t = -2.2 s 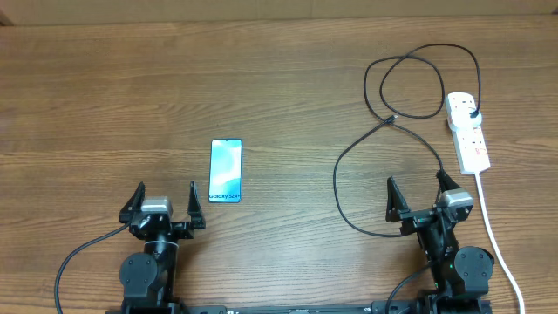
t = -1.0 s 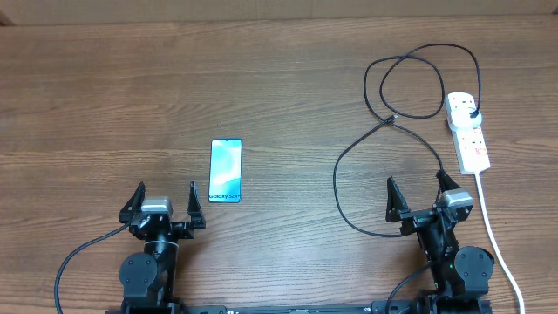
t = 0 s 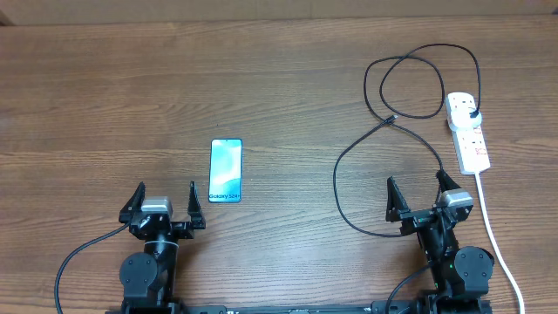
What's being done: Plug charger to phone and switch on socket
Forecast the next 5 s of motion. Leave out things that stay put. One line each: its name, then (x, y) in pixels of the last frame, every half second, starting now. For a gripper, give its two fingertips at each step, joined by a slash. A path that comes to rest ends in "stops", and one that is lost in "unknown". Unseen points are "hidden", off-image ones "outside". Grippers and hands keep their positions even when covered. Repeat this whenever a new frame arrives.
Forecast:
robot's left gripper: (145, 185)/(192, 183) (145, 185)/(192, 183) (145, 185)/(192, 183) (148, 178)/(196, 179) (147, 171)/(196, 175) (154, 130)/(202, 131) (203, 129)/(248, 131) (209, 156)/(249, 157) (207, 165)/(246, 166) (200, 169)/(239, 168) (207, 174)/(245, 173)

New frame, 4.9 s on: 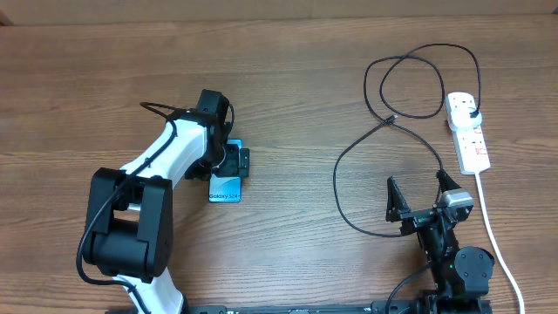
Galaxy smartphone: (226, 171) (226, 171) (226, 171) (226, 171) (226, 171) (226, 171) (227, 171) (228, 170) (230, 170) (231, 170) (237, 173)
robot's left gripper: (205, 175)/(244, 173) (206, 175)/(244, 173) (205, 175)/(244, 172) (207, 176)/(245, 175) (208, 172)/(246, 171) (207, 172)/(245, 171) (210, 177)/(248, 177) (212, 173)/(250, 170) (214, 169)/(250, 170) (216, 172)/(248, 174) (218, 173)/(248, 174)

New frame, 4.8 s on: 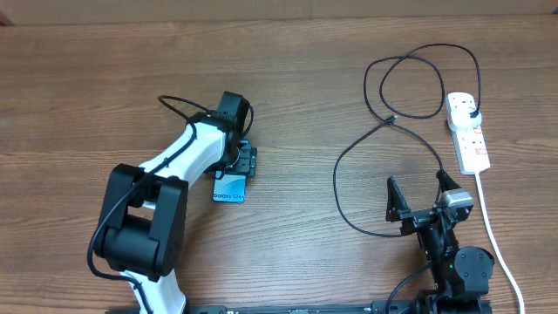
Galaxy smartphone: (232, 171) (245, 177) (258, 183) (271, 188) (284, 193) (295, 189) (305, 174) stops
robot's left gripper: (217, 172)/(247, 174) (222, 176)/(251, 177) (237, 181)/(265, 180) (265, 190)/(289, 184) (276, 192)/(296, 188) (290, 190)/(304, 185) (303, 175)/(307, 163) (303, 179)/(308, 156) stops

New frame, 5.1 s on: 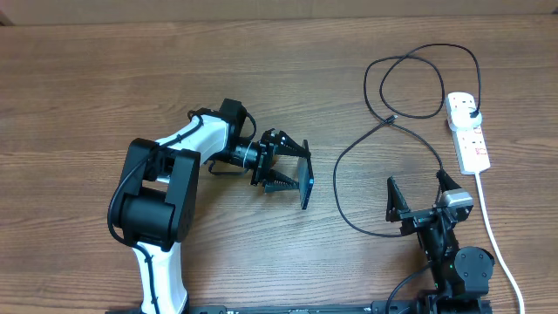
robot's right gripper: (392, 179)/(438, 171) (392, 179)/(438, 171) (383, 183)/(425, 171) (354, 219)/(375, 190) (361, 200)/(378, 177) (323, 161)/(349, 152) (301, 188)/(346, 176) (288, 172)/(335, 163) (294, 171)/(339, 178) (290, 170)/(334, 179) (292, 173)/(322, 175)

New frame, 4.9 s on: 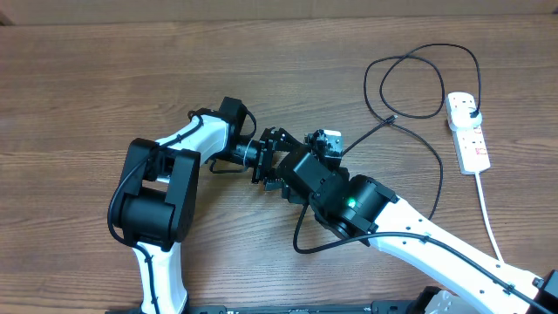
Galaxy smartphone: hidden hidden hidden hidden (324, 160) (382, 168) (365, 153) (330, 127) (308, 123) (296, 134) (285, 144)
robot's left gripper: (303, 180)/(310, 152) (302, 180)/(310, 152) (301, 181)/(309, 152) (301, 181)/(309, 153) (301, 179)/(309, 147) (288, 125)/(293, 100) (211, 140)/(240, 133) (138, 177)/(172, 164) (144, 166)/(172, 151) (213, 173)/(220, 144) (263, 171)/(271, 143)
robot's right gripper: (292, 173)/(323, 176) (295, 174)/(319, 176) (299, 179)/(313, 180) (306, 181)/(308, 181) (319, 182)/(319, 182) (392, 190)/(392, 190) (374, 172)/(374, 172) (320, 144)/(320, 144) (307, 121)/(307, 121) (302, 141)/(302, 141) (290, 150)/(290, 150)

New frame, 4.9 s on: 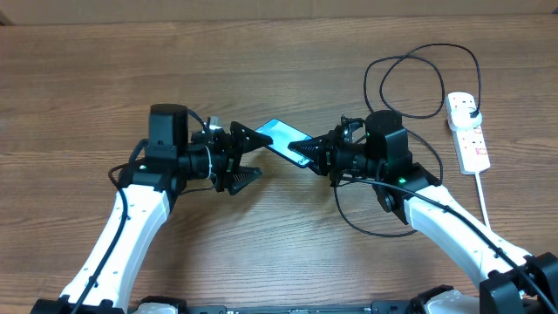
Galaxy smartphone: (287, 143) (279, 149) (270, 156) (266, 160) (262, 164) (260, 166) (260, 166) (262, 162) (268, 154) (274, 146) (276, 140)
black charger cable: (405, 130) (405, 130) (405, 130) (405, 130) (405, 130) (405, 130) (405, 130) (405, 132) (405, 138) (405, 143) (399, 147)
robot's left gripper: (260, 171)/(270, 140) (263, 164)/(267, 147) (262, 156)/(263, 149) (260, 150)/(260, 150) (253, 159)/(254, 158) (253, 158)/(254, 158) (253, 158)/(254, 158) (253, 158)/(254, 158) (266, 145)/(267, 145) (276, 130)/(276, 130) (276, 130)/(276, 130)
robot's right gripper: (291, 148)/(291, 148) (272, 165)/(272, 165) (268, 162)/(268, 163) (265, 161)/(268, 173) (313, 150)/(326, 159) (364, 125)/(381, 134) (371, 130)/(381, 138) (371, 134)/(371, 134) (362, 155)/(362, 155) (347, 221)/(347, 221) (304, 235)/(304, 235)

